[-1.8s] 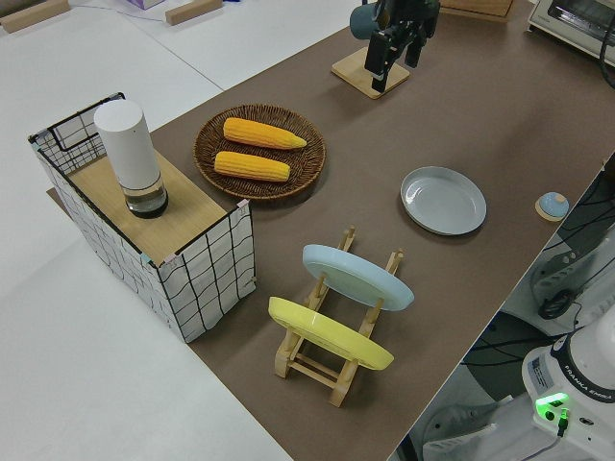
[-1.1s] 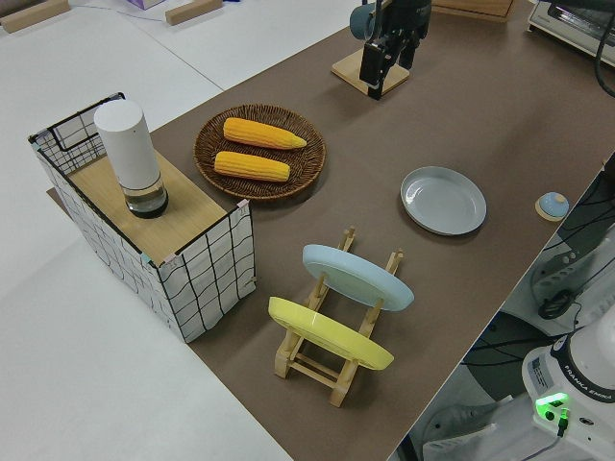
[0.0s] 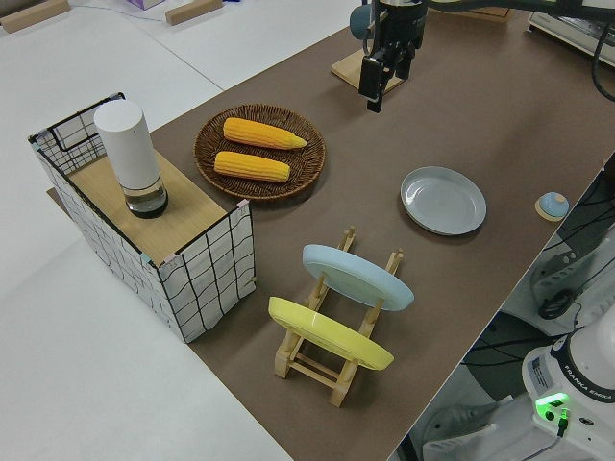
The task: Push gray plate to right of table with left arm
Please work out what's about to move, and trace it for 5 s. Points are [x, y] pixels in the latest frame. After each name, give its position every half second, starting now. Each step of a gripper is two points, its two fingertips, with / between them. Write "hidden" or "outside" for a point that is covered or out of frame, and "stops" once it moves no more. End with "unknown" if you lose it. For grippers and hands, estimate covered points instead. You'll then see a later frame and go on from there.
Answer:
robot's left gripper: [399, 79]/[374, 109] [405, 102]/[381, 132] [414, 129]/[391, 160] [423, 162]/[402, 192] [435, 178]/[414, 207] [439, 189]/[417, 216] [437, 199]/[416, 225] [430, 207]/[409, 233] [428, 211]/[409, 235] [418, 225]/[416, 228] [418, 224]/[417, 225]

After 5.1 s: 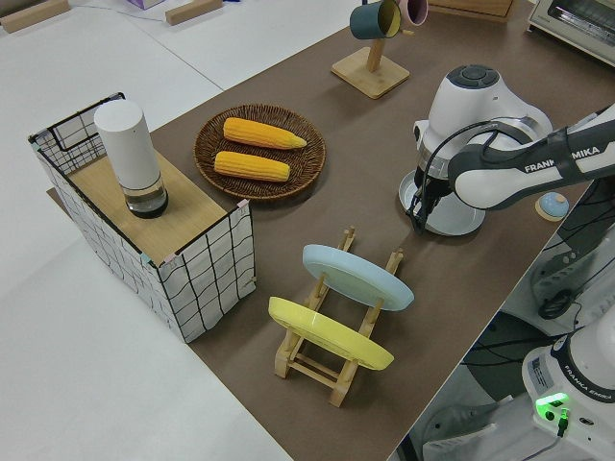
gray plate: [442, 201] [442, 195] [454, 176] [467, 155] [480, 135] [490, 116] [498, 103] [506, 93] [511, 87] [514, 84] [517, 81]
robot's left gripper: [418, 224]/[417, 225] [421, 220]/[421, 221] [438, 203]/[437, 204] [458, 180]/[458, 181] [471, 159]/[470, 160] [484, 140]/[484, 141] [494, 127]/[493, 128] [500, 116]/[500, 116] [511, 105]/[511, 106] [512, 102]/[512, 104] [503, 92]/[501, 106]

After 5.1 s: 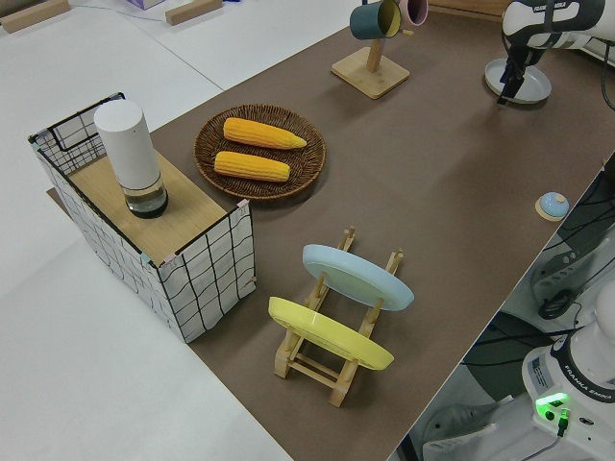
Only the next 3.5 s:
robot's left gripper: [501, 86]/[499, 104] [485, 66]/[481, 87] [457, 53]/[452, 70] [430, 41]/[418, 60] [404, 49]/[385, 69] [384, 78]/[354, 101] [422, 86]/[391, 109] [428, 87]/[398, 112]

